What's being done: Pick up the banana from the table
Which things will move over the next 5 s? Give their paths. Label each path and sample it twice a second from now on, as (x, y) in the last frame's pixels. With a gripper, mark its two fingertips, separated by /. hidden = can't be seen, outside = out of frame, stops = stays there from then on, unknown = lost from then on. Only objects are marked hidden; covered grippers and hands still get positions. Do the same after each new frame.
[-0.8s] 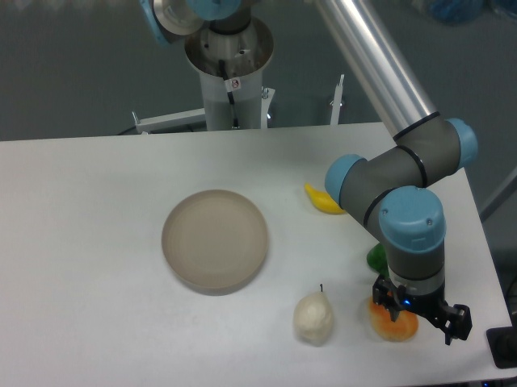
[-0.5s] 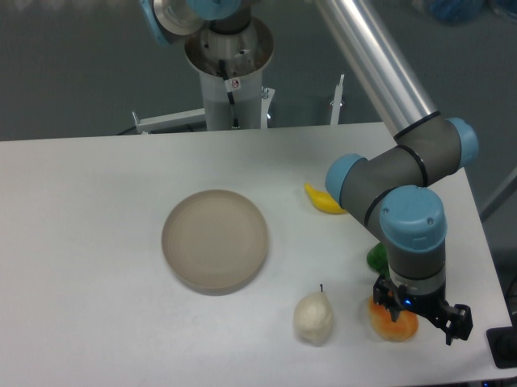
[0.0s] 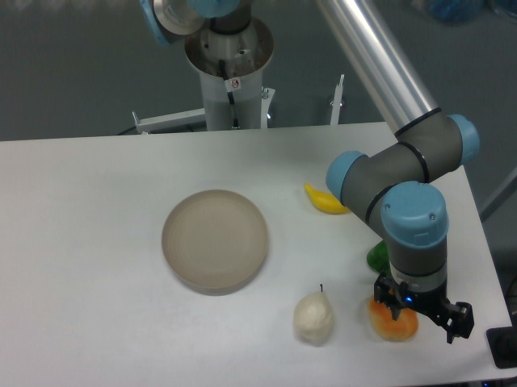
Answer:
yellow banana: (347, 198) (347, 198) (347, 198) (347, 198) (347, 198) (347, 198) (347, 198) (347, 198) (346, 198) (344, 201) (357, 212)
black robot gripper: (395, 319)/(450, 342) (399, 280)/(451, 304) (390, 228)/(438, 255) (373, 187)/(414, 215) (356, 185)/(394, 213) (340, 184)/(374, 211) (336, 184)/(368, 211) (337, 184)/(366, 212) (341, 187)/(364, 211) (350, 193)/(360, 207) (364, 205)/(375, 219)

